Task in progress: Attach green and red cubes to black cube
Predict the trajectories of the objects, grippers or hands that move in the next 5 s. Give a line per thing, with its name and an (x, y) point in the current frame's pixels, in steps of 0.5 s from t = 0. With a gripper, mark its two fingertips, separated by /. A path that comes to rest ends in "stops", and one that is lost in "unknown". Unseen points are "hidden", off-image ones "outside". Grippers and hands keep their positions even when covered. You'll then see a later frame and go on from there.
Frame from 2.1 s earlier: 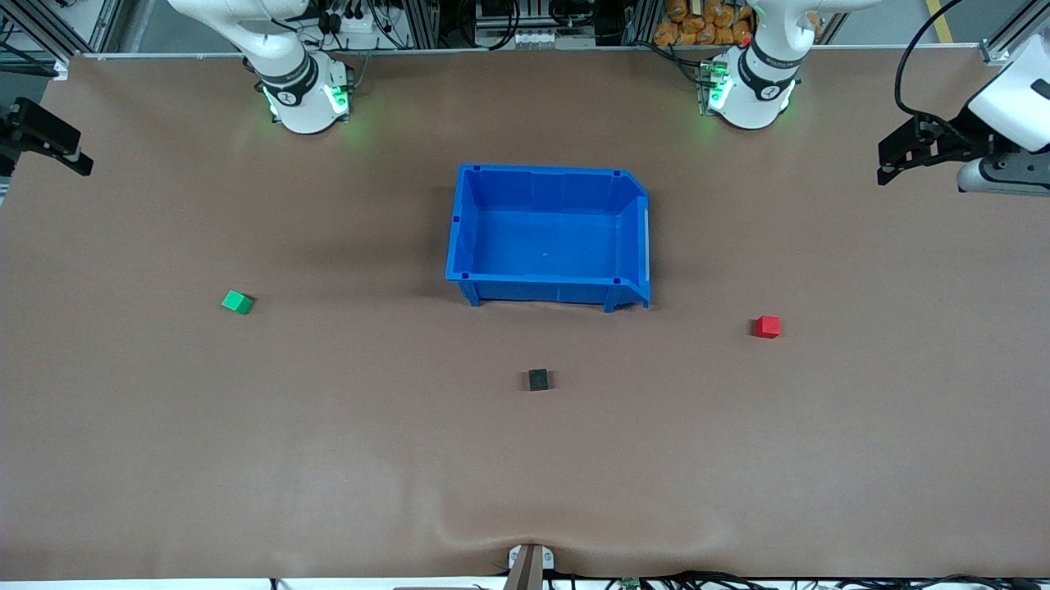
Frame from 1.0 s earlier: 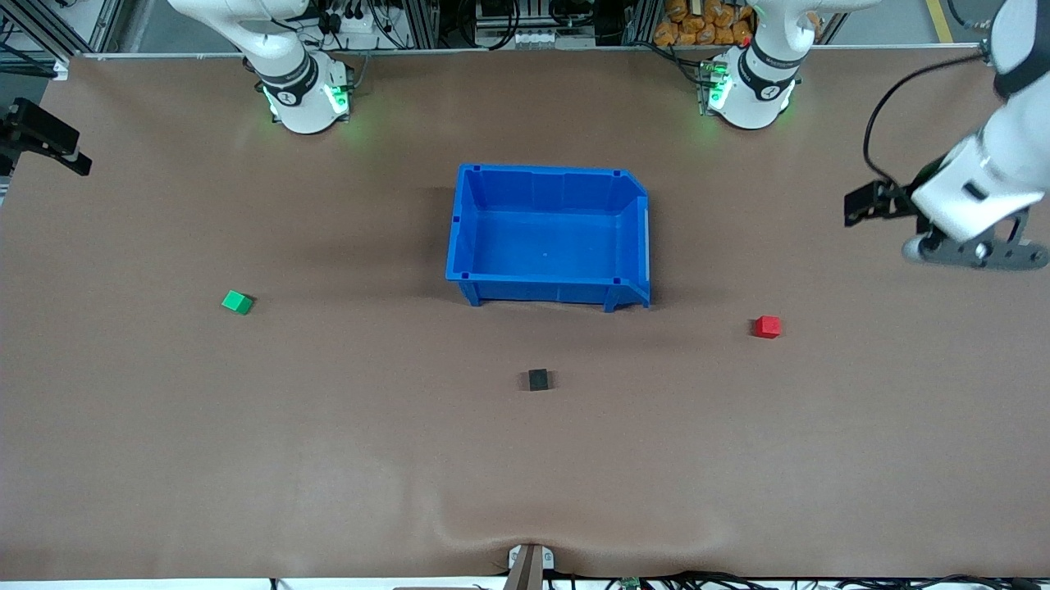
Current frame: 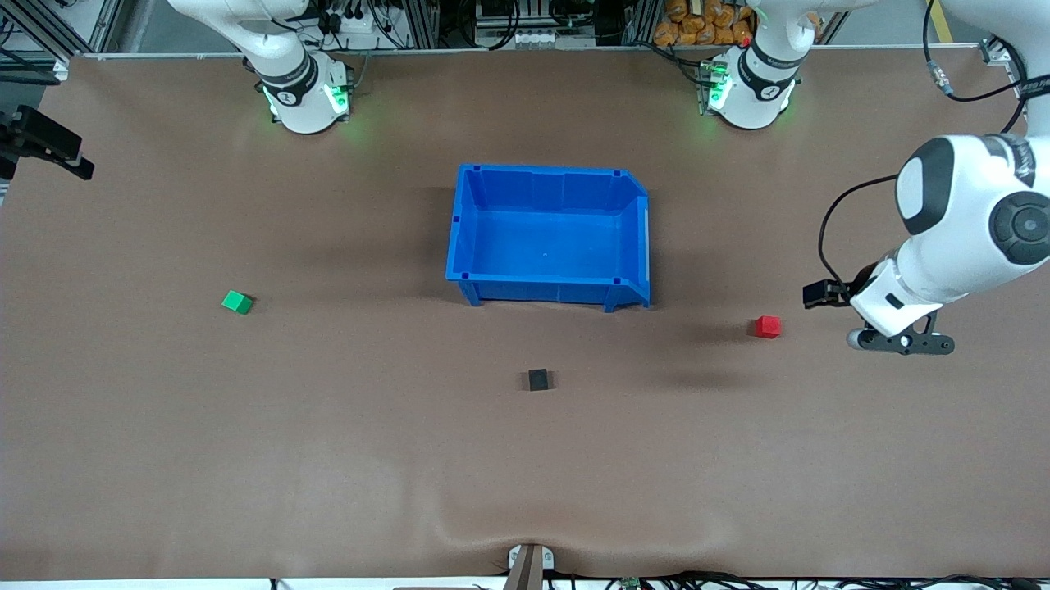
red cube: (766, 326) (766, 326) (766, 326) (766, 326) (766, 326) (764, 326) (763, 326) (741, 338) (704, 360) (663, 379) (607, 382)
robot's left gripper: (812, 308)/(866, 311) (794, 321)/(844, 324) (776, 332)/(823, 335) (756, 328)/(800, 331) (746, 330)/(789, 334) (748, 331)/(789, 336) (758, 333)/(776, 336) (762, 345)/(780, 343) (722, 367)/(737, 354) (668, 390)/(671, 371) (614, 389)/(613, 370)
robot's right gripper: (18, 174)/(89, 173) (47, 204)/(114, 204) (77, 240)/(138, 241) (83, 253)/(142, 256) (88, 270)/(144, 274) (95, 287)/(148, 293) (108, 304)/(157, 312) (130, 312)/(176, 320) (156, 312)/(199, 320) (180, 311)/(220, 320) (195, 308)/(233, 319)

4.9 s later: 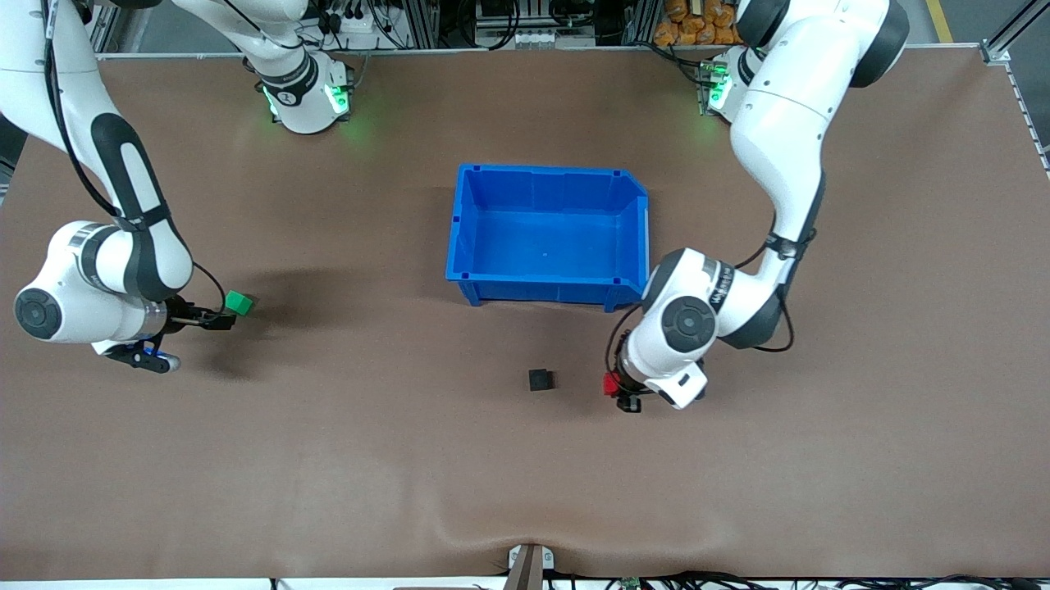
red cube: (612, 383) (577, 375) (570, 371) (562, 370) (556, 377) stops
green cube: (238, 302) (238, 302) (239, 299) (235, 305) (260, 320) (286, 332) (327, 345) (365, 362) (405, 385) (454, 405) (491, 401)
robot's left gripper: (620, 390)/(620, 371) (585, 378)/(582, 360) (577, 373)/(575, 355) (571, 373)/(569, 355) (563, 382)/(560, 364) (563, 383)/(560, 364) (565, 397)/(560, 354) (616, 422)/(614, 373) (687, 419)/(697, 368) (752, 368)/(779, 326) (830, 333)/(874, 305)
robot's right gripper: (192, 307)/(231, 318) (216, 305)/(246, 317) (229, 303)/(243, 309) (223, 303)/(237, 313) (250, 320)/(262, 333) (273, 331)/(282, 346) (324, 337)/(331, 355) (356, 358)/(359, 378) (397, 378)/(396, 399) (449, 396)/(446, 417) (484, 394)/(481, 414)

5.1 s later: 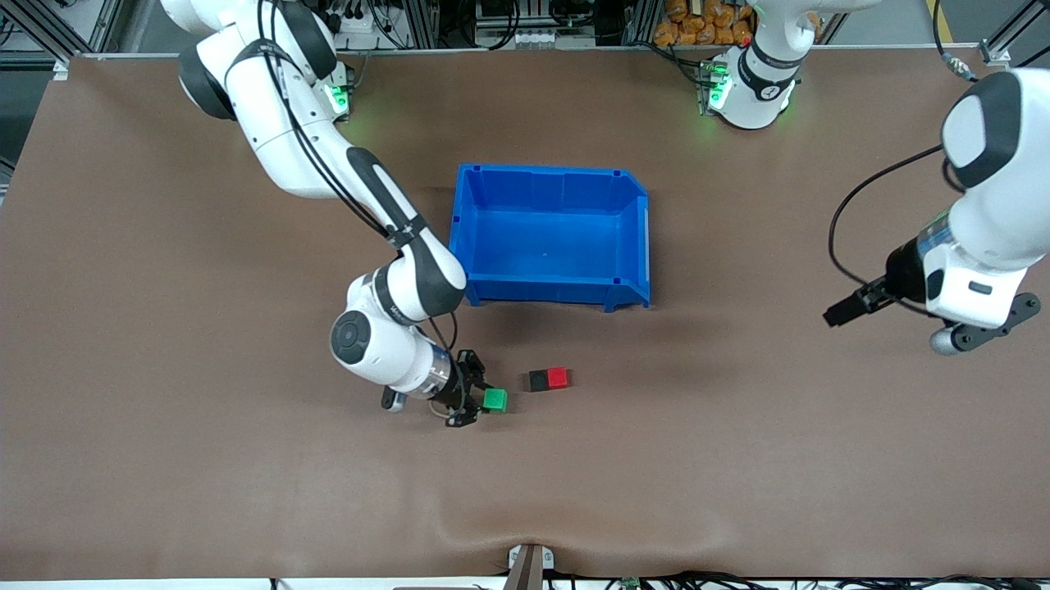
green cube: (495, 400) (515, 382) (520, 376) stops
robot's left gripper: (835, 324)/(882, 299) (860, 267)/(921, 263) (882, 224)/(954, 226) (879, 192)/(953, 195) (877, 199)/(951, 203) (876, 219)/(950, 222) stops
robot's right gripper: (489, 391)/(486, 410) (510, 373)/(508, 392) (515, 367)/(514, 385) (511, 359)/(507, 399) (492, 377)/(483, 422) (433, 370)/(427, 419) (367, 359)/(368, 411) (281, 350)/(294, 402) (191, 328)/(220, 371) (103, 301)/(153, 325) (44, 266)/(108, 272)

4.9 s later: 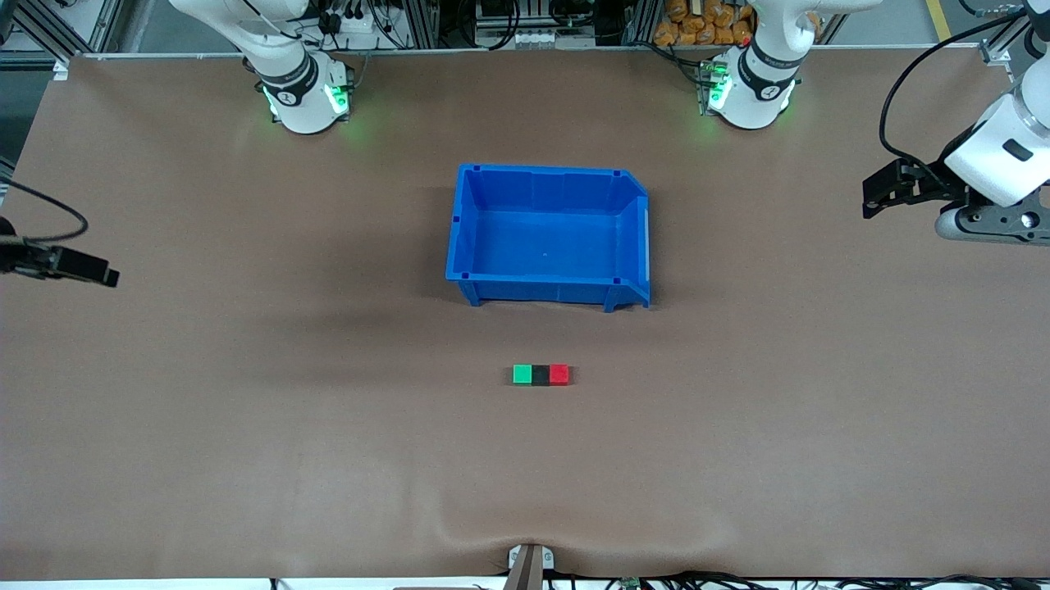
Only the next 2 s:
robot's right gripper: (50, 272)/(113, 278) (46, 242)/(111, 248) (54, 217)/(118, 223) (42, 207)/(107, 216) (34, 208)/(102, 211)

